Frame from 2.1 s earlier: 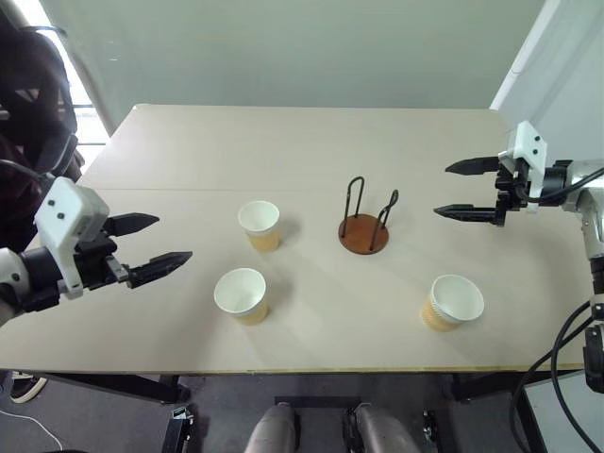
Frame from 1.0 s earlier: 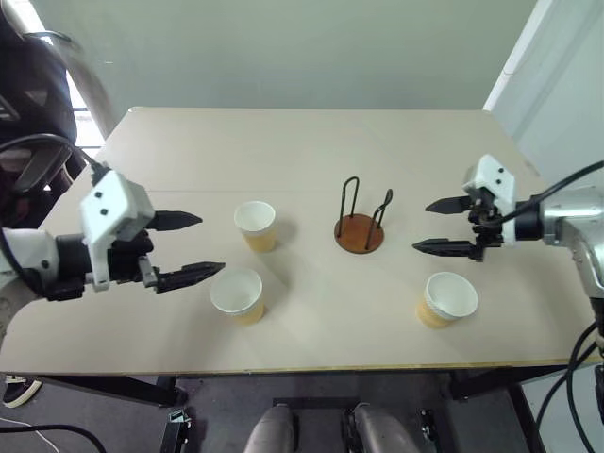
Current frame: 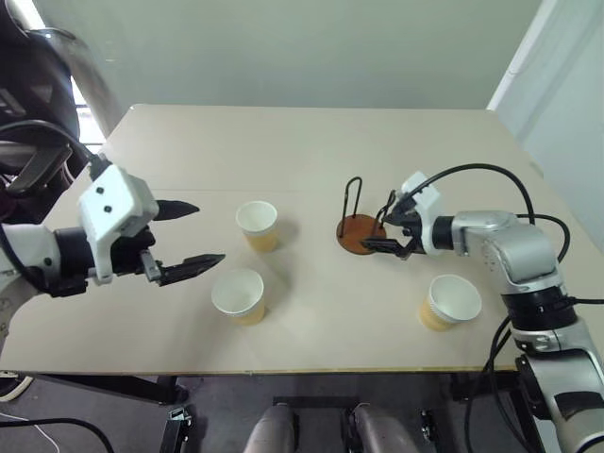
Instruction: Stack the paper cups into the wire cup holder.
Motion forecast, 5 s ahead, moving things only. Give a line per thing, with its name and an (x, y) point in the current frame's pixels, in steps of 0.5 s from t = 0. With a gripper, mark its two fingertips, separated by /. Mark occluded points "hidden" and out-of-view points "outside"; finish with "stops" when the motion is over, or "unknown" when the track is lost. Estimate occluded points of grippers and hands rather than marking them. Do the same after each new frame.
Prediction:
wire cup holder with wooden base: (364, 223) (364, 224) (358, 237) (346, 260) (337, 277) (330, 290) stops
left gripper: (200, 209)/(226, 256) (199, 208)/(225, 255) (200, 207)/(226, 256) (200, 215)/(224, 266) (202, 237)/(221, 288) (205, 255)/(220, 307) (220, 256)/(229, 310) (236, 257)/(239, 313) (244, 255)/(243, 313) (243, 236)/(240, 299) (232, 233)/(232, 298)
right gripper: (379, 219)/(360, 243) (367, 216)/(354, 231) (358, 233)/(357, 237) (351, 257)/(350, 263) (345, 275)/(346, 281) (340, 290)/(342, 295) (381, 281)/(388, 307) (422, 273)/(435, 318) (447, 277)/(461, 335) (443, 290)/(456, 346) (443, 298)/(454, 348)

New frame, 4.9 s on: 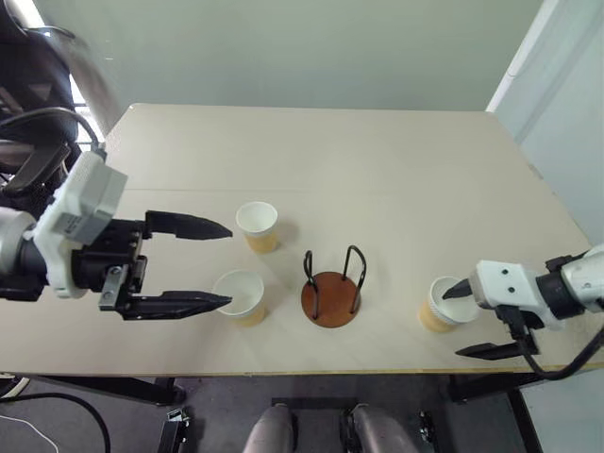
yellow paper cup: (451, 302) (449, 299) (435, 279) (375, 233) (344, 227) (340, 241) (339, 252) (334, 275) stops
left gripper: (233, 234)/(232, 299) (228, 231)/(231, 296) (216, 226)/(224, 290) (203, 233)/(215, 294) (196, 238)/(212, 299) (196, 243)/(213, 305) (200, 251)/(216, 310) (213, 267)/(223, 321) (232, 277)/(231, 331) (245, 289)/(234, 342) (247, 293)/(246, 319)
right gripper: (442, 297)/(455, 353) (447, 302)/(450, 330) (442, 285)/(437, 299) (397, 235)/(387, 253) (366, 228)/(358, 247) (356, 243)/(351, 260) (369, 221)/(370, 247) (402, 156)/(416, 209) (439, 158)/(457, 221) (458, 178)/(473, 244) (463, 190)/(475, 254)

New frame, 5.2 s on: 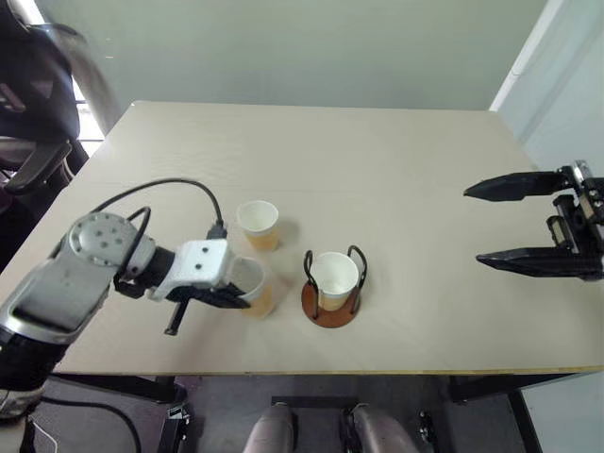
wire cup holder with wooden base: (330, 290) (337, 290) (342, 290) (346, 291) (346, 291) (349, 290) stops
yellow paper cup: (333, 279) (338, 279) (344, 280) (349, 282) stops
yellow paper cup: (245, 286) (300, 221) (341, 226) (345, 240) (349, 256) (352, 276) stops
yellow paper cup: (258, 226) hidden (268, 225) (273, 225) (273, 225) (275, 224) (277, 224) (275, 222) (292, 170) (315, 159) (335, 197)
left gripper: (246, 293)/(251, 306) (286, 223)/(297, 240) (330, 226)/(335, 245) (337, 242)/(338, 260) (356, 231)/(340, 263) (320, 204)/(299, 248) (274, 204)/(267, 242) (278, 218)/(276, 239) (287, 172)/(295, 187) (307, 160)/(315, 179) (328, 198)/(331, 217)
right gripper: (463, 194)/(475, 258) (478, 200)/(486, 266) (481, 208)/(482, 273) (479, 210)/(477, 275) (478, 209)/(475, 274) (478, 205)/(475, 267) (479, 199)/(476, 259) (477, 202)/(474, 263) (477, 204)/(475, 264) (480, 202)/(476, 261) (483, 199)/(477, 260)

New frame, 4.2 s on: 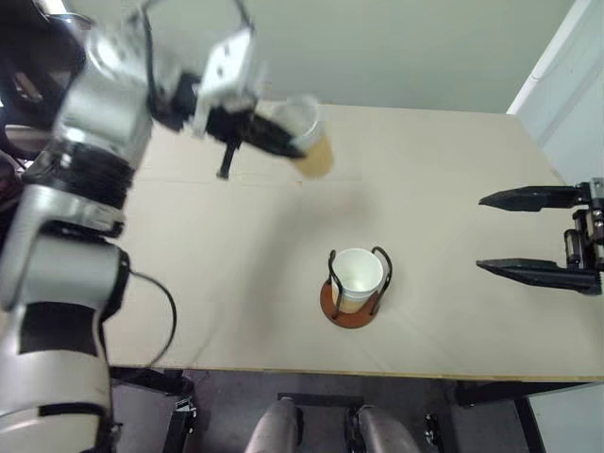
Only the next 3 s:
wire cup holder with wooden base: (351, 290) (351, 290) (351, 290) (351, 290) (350, 290) (345, 290) (336, 282)
yellow paper cup: (354, 282) (354, 282) (354, 282) (354, 282) (353, 283) (348, 282) (338, 276)
yellow paper cup: (354, 276) (354, 276) (354, 276) (354, 276) (353, 276) (348, 276) (338, 269)
yellow paper cup: (304, 136) (323, 174) (342, 213) (354, 255) (354, 269) (349, 269) (339, 262)
left gripper: (294, 138)/(306, 156) (315, 175)/(322, 194) (336, 213)/(338, 232) (357, 227)/(342, 250) (320, 170)/(308, 217) (140, 186)/(177, 213) (106, 199)/(155, 222)
right gripper: (478, 203)/(476, 262) (481, 201)/(476, 261) (484, 199)/(477, 259) (483, 198)/(476, 259) (478, 195)/(471, 251) (486, 187)/(475, 227) (474, 182)/(467, 220)

